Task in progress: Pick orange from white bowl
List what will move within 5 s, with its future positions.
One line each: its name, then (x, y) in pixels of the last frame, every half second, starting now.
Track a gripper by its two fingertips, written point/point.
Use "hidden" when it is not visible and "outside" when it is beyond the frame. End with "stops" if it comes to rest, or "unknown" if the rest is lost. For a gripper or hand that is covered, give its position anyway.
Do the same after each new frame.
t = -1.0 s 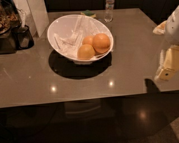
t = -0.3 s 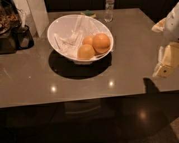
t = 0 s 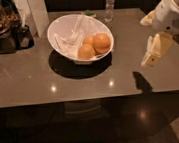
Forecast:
large orange: (101, 43) (101, 43) (101, 43) (101, 43) (101, 43) (101, 43) (100, 44) (98, 46) (96, 48) (92, 45) (87, 42)
yellowish orange: (86, 53) (86, 53) (86, 53) (86, 53) (86, 53) (86, 53) (85, 53) (82, 53) stops
robot gripper with cream fingers: (143, 65)/(141, 23) (122, 51)/(118, 13) (104, 44)/(99, 11) (104, 49)/(101, 19) (104, 54)/(102, 27) (102, 57)/(100, 32) (99, 57)/(98, 35) (97, 56)/(96, 37) (95, 56)/(95, 39) (90, 55)/(90, 34) (85, 55)/(84, 29)

